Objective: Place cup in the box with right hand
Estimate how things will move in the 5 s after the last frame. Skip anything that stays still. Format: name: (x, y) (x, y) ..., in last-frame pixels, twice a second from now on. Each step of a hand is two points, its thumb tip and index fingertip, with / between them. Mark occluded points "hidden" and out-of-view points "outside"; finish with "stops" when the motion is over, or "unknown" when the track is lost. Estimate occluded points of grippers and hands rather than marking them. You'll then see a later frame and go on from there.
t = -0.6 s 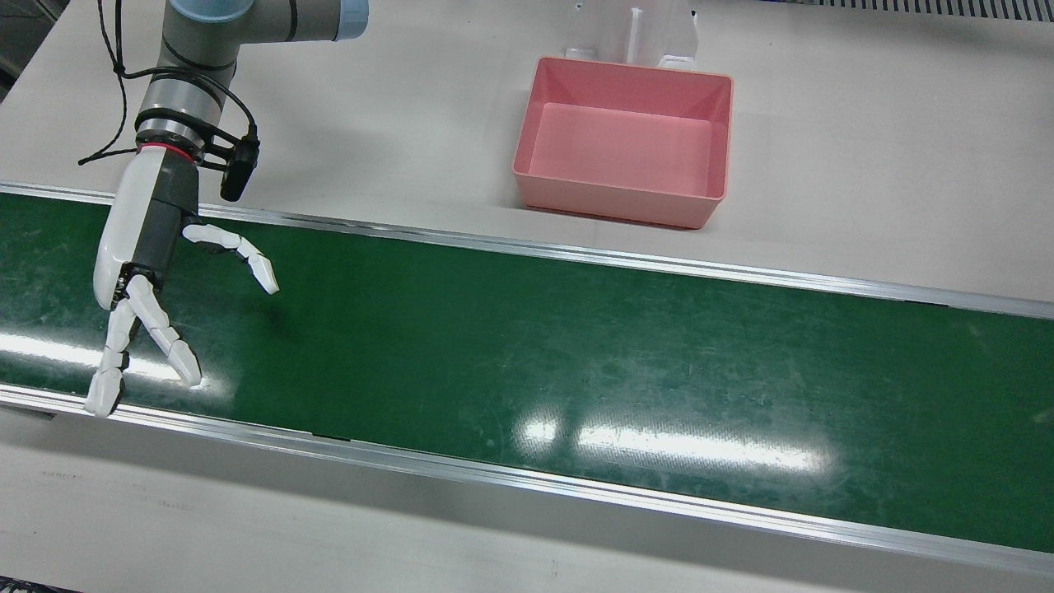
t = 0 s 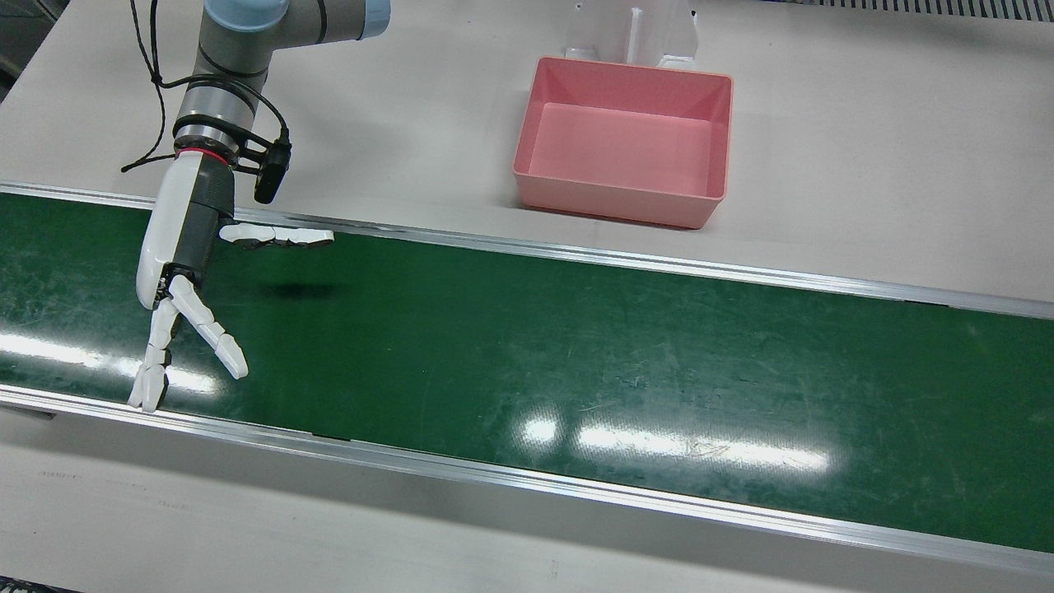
blue plastic cup: hidden hidden hidden hidden (899, 397) (835, 388) (721, 371) (610, 356) (498, 340) (433, 319) (376, 298)
white robot hand: (331, 236)/(242, 374) (338, 237)/(252, 372) (346, 239)/(261, 369) (348, 248)/(267, 371) (348, 260)/(271, 373) (355, 254)/(280, 373) (360, 252)/(287, 374) (359, 263)/(291, 376) (358, 274)/(294, 379) (357, 269)/(315, 362) (356, 261)/(338, 343)

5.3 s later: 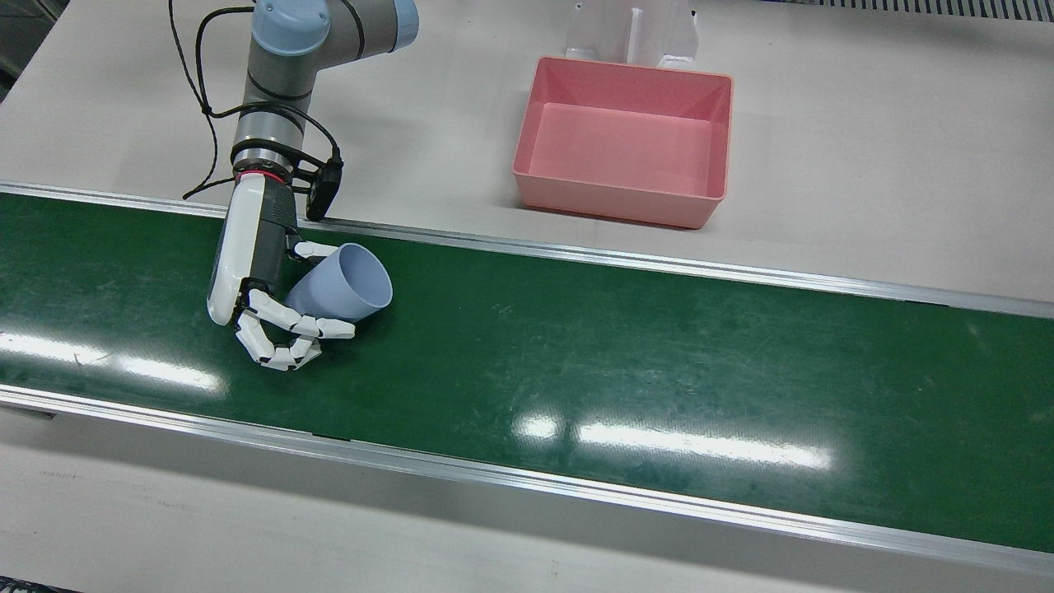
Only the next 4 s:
blue plastic cup: (341, 285) (337, 217) (462, 137) (553, 125) (624, 133) (689, 140) (666, 140) (644, 140) (639, 143)
white robot hand: (356, 257)/(352, 331) (342, 193)/(348, 266) (460, 114)/(490, 170) (540, 69)/(576, 125) (599, 35)/(634, 97) (642, 10)/(674, 76) (471, 101)/(469, 146) (301, 192)/(263, 217) (55, 270)/(32, 351)

